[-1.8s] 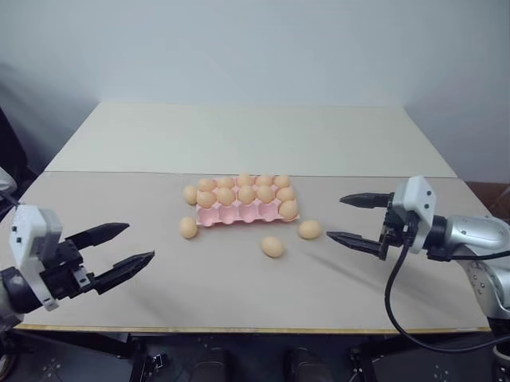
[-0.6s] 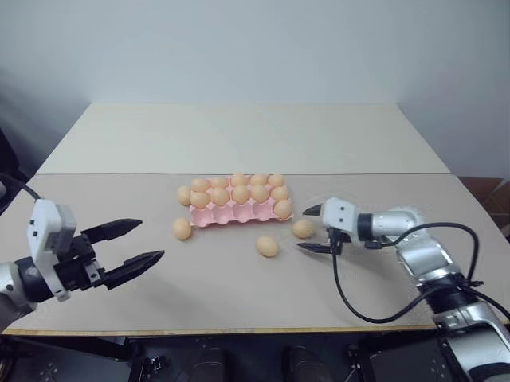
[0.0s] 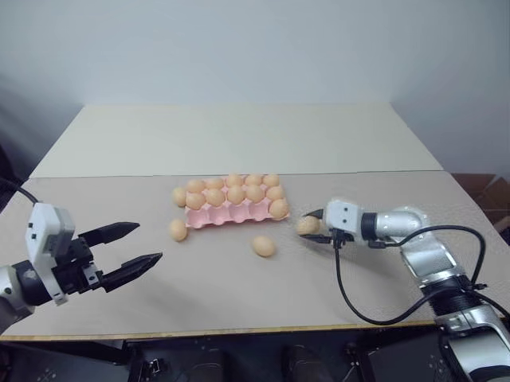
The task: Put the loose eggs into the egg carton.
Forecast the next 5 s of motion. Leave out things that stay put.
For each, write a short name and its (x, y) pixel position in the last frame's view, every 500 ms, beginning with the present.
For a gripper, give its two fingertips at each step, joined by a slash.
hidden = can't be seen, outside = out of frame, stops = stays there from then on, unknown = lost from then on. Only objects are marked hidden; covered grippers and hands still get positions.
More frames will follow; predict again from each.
brown egg: (308, 226) (254, 201) (257, 206) (257, 209) (254, 209) stops
brown egg: (264, 246) (263, 246) (262, 246) (261, 246) (258, 247) (258, 247) (254, 235) (238, 210) (232, 206) (232, 212) (231, 212)
left gripper: (140, 224)/(163, 254) (140, 220)/(163, 250) (136, 223)/(159, 253) (133, 222)/(156, 252) (131, 220)/(154, 250) (129, 221)/(153, 250) (129, 220)/(153, 249) (129, 221)/(153, 250) (129, 222)/(153, 251) (125, 225)/(150, 254) (124, 227)/(150, 255)
right gripper: (303, 216)/(299, 236) (252, 190)/(246, 210) (265, 178)/(254, 207) (290, 185)/(277, 220) (316, 207)/(306, 243) (291, 219)/(282, 253) (257, 222)/(249, 248) (240, 201)/(230, 221) (256, 175)/(241, 201) (306, 184)/(291, 216) (327, 195)/(314, 228)

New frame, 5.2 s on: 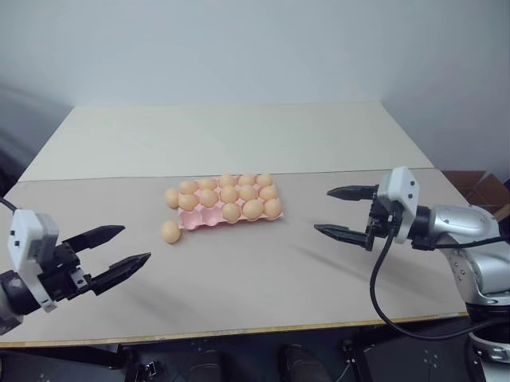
brown egg: (171, 232) (175, 231) (175, 231) (171, 229) (185, 210) (204, 202) (212, 209) (216, 213) stops
left gripper: (125, 227)/(151, 254) (123, 237)/(155, 250) (155, 225)/(184, 231) (160, 228)/(180, 233) (176, 210)/(195, 217) (182, 200)/(200, 211) (153, 201)/(178, 218) (119, 207)/(150, 229) (108, 212)/(144, 233) (119, 196)/(154, 209) (141, 187)/(170, 190)
right gripper: (326, 193)/(313, 226) (326, 194)/(313, 228) (316, 201)/(308, 238) (315, 200)/(308, 238) (314, 199)/(306, 237) (314, 198)/(306, 236) (313, 196)/(305, 234) (313, 195)/(305, 234) (312, 197)/(305, 235) (309, 194)/(302, 231) (308, 193)/(300, 230)

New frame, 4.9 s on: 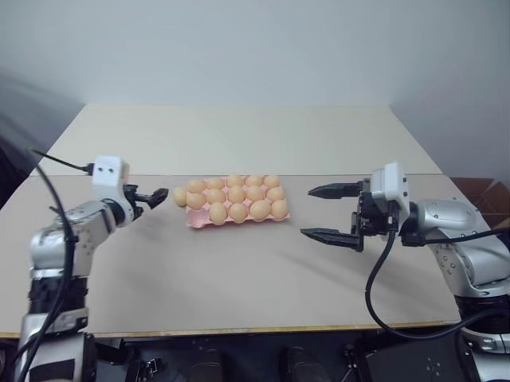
brown egg: (181, 197) (182, 197) (183, 197) (163, 187) (152, 180) (157, 183) (157, 189) (160, 193) (163, 193) (167, 177) (193, 208)
left gripper: (138, 186)/(168, 189) (151, 189)/(179, 191) (165, 192)/(190, 193) (155, 197)/(180, 199) (149, 194)/(175, 197) (142, 185)/(169, 186) (136, 172)/(164, 173) (154, 181)/(178, 183) (158, 186)/(175, 190) (160, 169)/(183, 176) (191, 197)/(210, 210)
right gripper: (308, 193)/(300, 230) (308, 192)/(300, 230) (309, 192)/(301, 231) (309, 189)/(300, 228) (308, 187)/(300, 226) (308, 187)/(299, 226) (308, 187)/(298, 226) (308, 186)/(298, 225) stops

